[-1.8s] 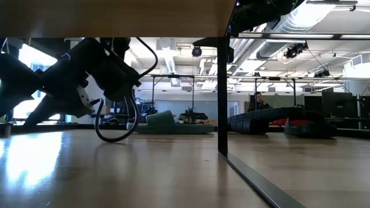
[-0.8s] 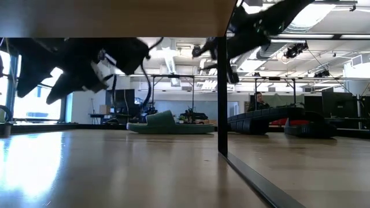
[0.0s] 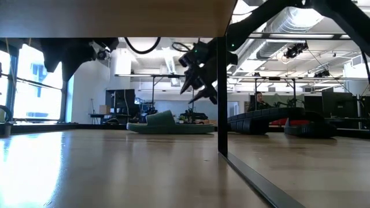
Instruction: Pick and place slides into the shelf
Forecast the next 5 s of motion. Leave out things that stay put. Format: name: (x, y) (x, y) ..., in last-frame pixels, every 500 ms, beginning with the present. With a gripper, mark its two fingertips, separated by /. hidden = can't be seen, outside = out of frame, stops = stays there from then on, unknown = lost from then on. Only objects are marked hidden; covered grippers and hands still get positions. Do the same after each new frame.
green slide sandal: (170, 124) (170, 124) (170, 124) (170, 124) (171, 117) (175, 60) (176, 32) stops
robot's left gripper: (63, 76)/(51, 68) (65, 71)/(54, 61) (65, 71)/(54, 60) (77, 73)/(69, 62) (95, 44)/(95, 26) (105, 31)/(117, 13) (119, 35)/(129, 14) (126, 42)/(134, 20) (128, 44)/(135, 23) (129, 38)/(132, 27) (128, 41)/(132, 30)
robot's right gripper: (181, 93)/(188, 101) (167, 99)/(175, 106) (161, 112)/(168, 119) (159, 113)/(161, 115) (154, 101)/(154, 101) (160, 46)/(160, 46) (158, 15)/(158, 15) (154, 10)/(154, 10) (152, 7)/(152, 7) (154, 12)/(154, 12) (154, 12)/(154, 12)

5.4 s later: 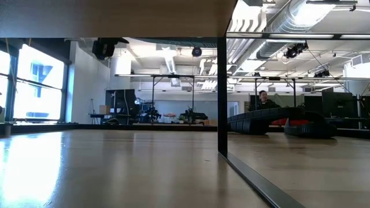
green slide sandal: (175, 34) (173, 34) (172, 34) (168, 39) (128, 65) (116, 79) (81, 83) (33, 81) (33, 88) (26, 99) (7, 94)
wooden shelf with black metal frame: (130, 64) (130, 64) (130, 64) (130, 64) (130, 64) (130, 64) (125, 62) (117, 60) stops
robot's left gripper: (128, 38)/(132, 27) (129, 42)/(132, 31) (131, 39)/(132, 36) (131, 36)/(131, 34) (99, 33)/(99, 32) (109, 41)/(110, 40) (97, 51)/(97, 50) (74, 69)/(74, 68) (94, 75)/(93, 74) (67, 91)/(66, 90) (49, 93)/(48, 91)
robot's right gripper: (154, 12)/(154, 12) (154, 12)/(154, 12) (154, 12)/(154, 13) (159, 9)/(163, 18) outside outside outside outside outside/(198, 4) stops

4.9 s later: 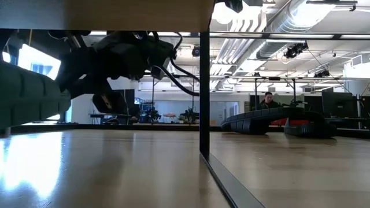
green slide sandal: (9, 95) (0, 87) (0, 100) (0, 104) (0, 98) (0, 106) (0, 126) stops
robot's left gripper: (55, 94)/(54, 92) (38, 89)/(36, 86) (20, 96)/(18, 94) (29, 107)/(24, 102) (41, 99)/(36, 93) (35, 95)/(29, 89) (43, 108)/(27, 92) (71, 109)/(53, 95) (118, 110)/(109, 103) (124, 106)/(124, 105) (128, 107)/(128, 106)
robot's right gripper: outside/(199, 5) outside/(199, 4) outside/(199, 4) outside/(199, 4) outside/(199, 4) outside/(199, 4) outside/(199, 4) outside/(199, 4) outside/(202, 6) outside/(203, 8) (206, 0)/(209, 10)

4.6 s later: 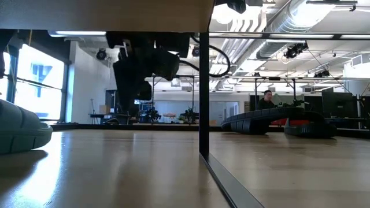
robot's left gripper: (125, 105)/(125, 105) (126, 106)/(126, 105) (120, 105)/(119, 105) (126, 119)/(126, 118) (94, 138)/(94, 137) (59, 136)/(58, 135) (52, 134)/(52, 133) (64, 137)/(64, 136) (60, 129)/(60, 128) (97, 127)/(96, 125) (119, 135)/(117, 135)
robot's right gripper: outside/(203, 7) (206, 1)/(210, 12) (208, 4)/(212, 14) (214, 13)/(219, 22) (215, 13)/(219, 22) (214, 17)/(219, 25) (214, 16)/(219, 25) (215, 15)/(219, 24) (217, 13)/(220, 22) (217, 13)/(220, 22) (218, 24)/(222, 30)

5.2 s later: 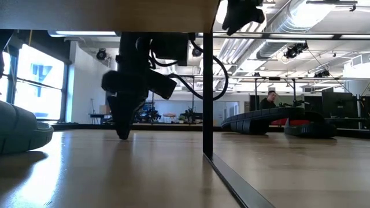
black slide sandal: (263, 119) (263, 119) (263, 119) (263, 119) (263, 119) (263, 119) (263, 119) (263, 119) (263, 117) (261, 107) (241, 63)
robot's left gripper: (127, 134)/(126, 136) (160, 122)/(163, 122) (191, 82)/(196, 76) (184, 32)/(187, 21) outside outside outside outside outside outside outside
robot's right gripper: (224, 30)/(228, 35) (231, 39)/(236, 43) (261, 48)/(266, 49) (271, 53)/(275, 53) (285, 101)/(288, 99) (273, 99)/(276, 92) (277, 114)/(278, 103) (280, 121)/(279, 108) (278, 116)/(278, 106) (281, 108)/(281, 106) (264, 72)/(265, 71)

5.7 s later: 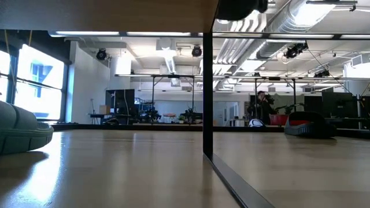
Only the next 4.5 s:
black slide sandal: (213, 2) (210, 4) (207, 6) (205, 7) (203, 8) (196, 11) (183, 15) (147, 52) (123, 76) (106, 99)
robot's left gripper: outside outside (145, 2)/outside (155, 4)/outside outside outside outside (129, 27)/(129, 24) (137, 48)/(137, 45) (138, 69)/(137, 67)
robot's right gripper: outside/(226, 2) (221, 4)/(221, 7) (220, 6)/(220, 10) (220, 4)/(221, 8) (217, 9)/(217, 12) (217, 9)/(217, 12) (223, 11)/(225, 23) (229, 19)/(232, 28) (233, 14)/(235, 25) (240, 23)/(243, 34)

